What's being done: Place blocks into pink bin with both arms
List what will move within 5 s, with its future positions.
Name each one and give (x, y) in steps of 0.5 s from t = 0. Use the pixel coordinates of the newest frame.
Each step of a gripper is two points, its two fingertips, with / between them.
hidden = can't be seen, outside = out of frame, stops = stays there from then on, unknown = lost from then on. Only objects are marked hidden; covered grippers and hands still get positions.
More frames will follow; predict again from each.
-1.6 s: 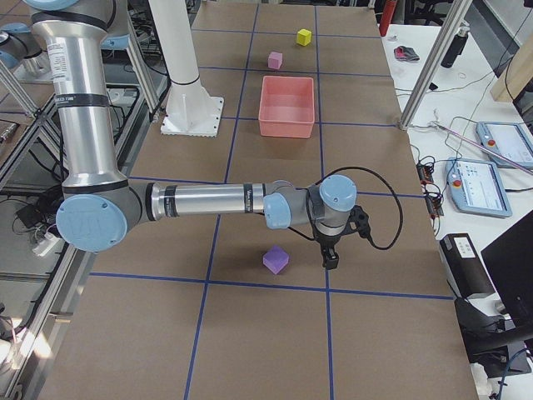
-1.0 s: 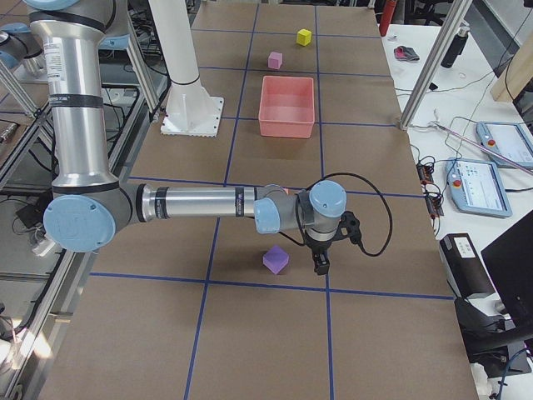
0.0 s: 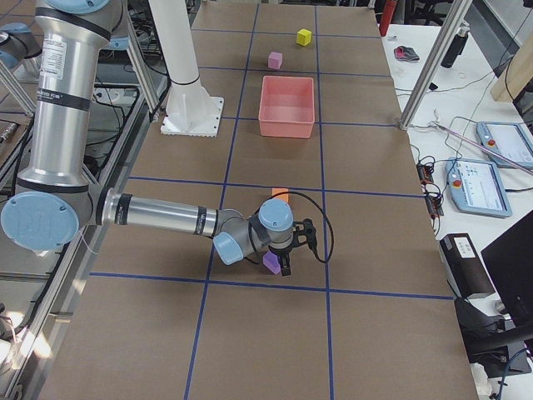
purple block: (275, 260) (276, 257) (278, 254) (278, 253) (277, 253) (277, 253) (277, 253) (277, 253) (277, 253) (282, 241) (292, 219)
robot's right gripper: (281, 244)/(286, 269) (272, 232)/(282, 253) (271, 232)/(286, 251) (273, 233)/(290, 250) (274, 234)/(291, 251) (271, 234)/(278, 257) (276, 234)/(274, 258) (281, 237)/(279, 261) (278, 237)/(276, 260) (276, 243)/(275, 263) (286, 227)/(285, 241)

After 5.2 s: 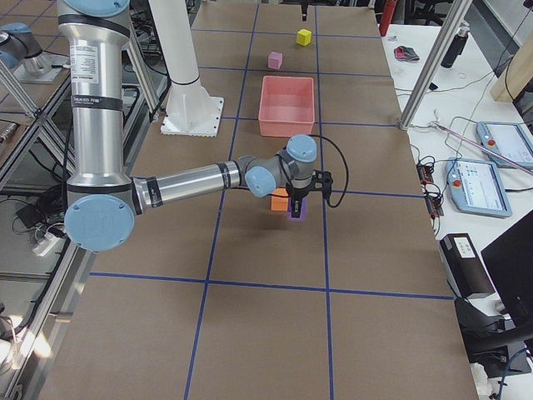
purple block: (297, 209) (309, 153) (301, 130) (291, 111) (285, 105) (282, 108) (280, 112) (278, 116) (276, 119) stops
pink block: (275, 60) (275, 60) hidden hidden hidden hidden hidden hidden hidden hidden (288, 98)
robot's left gripper: (305, 15)/(304, 20) (293, 35)/(290, 41) (283, 46)/(279, 53) (278, 53)/(274, 60) (277, 55)/(274, 62) (276, 57)/(274, 63) (278, 57)/(276, 60) (293, 54)/(294, 57) (293, 77)/(294, 81) (288, 92)/(290, 98) (287, 95)/(289, 100)
robot's right gripper: (296, 202)/(295, 216) (310, 138)/(308, 150) (301, 103)/(299, 114) (290, 99)/(288, 109) (284, 101)/(282, 110) (283, 104)/(280, 113) (280, 103)/(277, 116) (288, 96)/(284, 111) (307, 113)/(302, 129) (302, 150)/(297, 167) (296, 172)/(295, 189)

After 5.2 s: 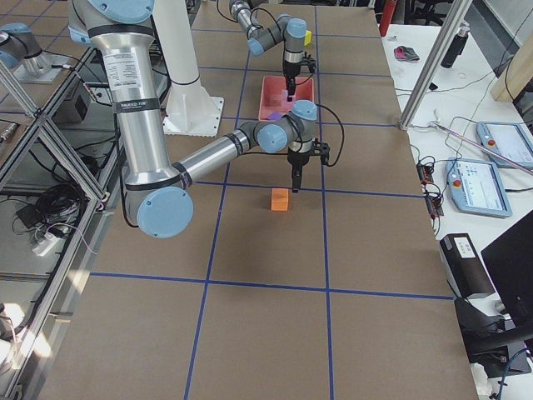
orange block: (280, 199) (280, 199) (280, 199) (279, 201) (286, 179) (293, 153) (292, 123) (278, 93) (275, 93) (272, 93) (272, 101)
robot's left gripper: (288, 94)/(289, 101) (289, 92)/(290, 102) (288, 92)/(290, 102) (289, 92)/(291, 101) (299, 74)/(301, 82) (309, 41)/(306, 50) (321, 17)/(315, 25) (327, 11)/(320, 18) (324, 14)/(318, 21) (320, 19)/(314, 25) (311, 30)/(305, 35)
robot's right gripper: (293, 178)/(294, 194) (289, 184)/(290, 201) (285, 188)/(286, 206) (282, 193)/(282, 209) (282, 185)/(282, 197) (300, 138)/(298, 149) (295, 98)/(292, 108) (279, 87)/(275, 95) (276, 87)/(272, 95) (274, 88)/(270, 97) (279, 84)/(273, 97)

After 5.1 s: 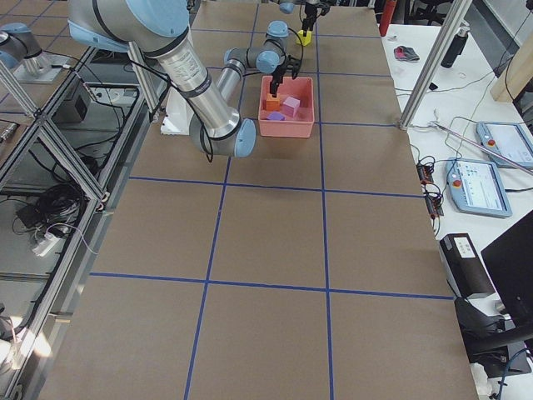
yellow block: (304, 37) hidden hidden (316, 40) (297, 66) (277, 93) (271, 104) stops
robot's left gripper: (310, 31)/(304, 36) (306, 34)/(300, 39) (305, 37)/(301, 41) (317, 37)/(316, 39) (298, 62)/(299, 63) (271, 95)/(271, 99) (272, 97)/(272, 102) (285, 78)/(286, 83) (295, 34)/(293, 39) (302, 4)/(297, 12) outside/(296, 5)
robot's right gripper: (280, 84)/(274, 97) (285, 83)/(279, 97) (300, 81)/(293, 97) (316, 109)/(312, 127) (322, 142)/(320, 161) (321, 152)/(319, 171) (321, 155)/(319, 174) (323, 161)/(321, 180) (324, 188)/(325, 210) (311, 217)/(313, 242) (301, 228)/(303, 254)

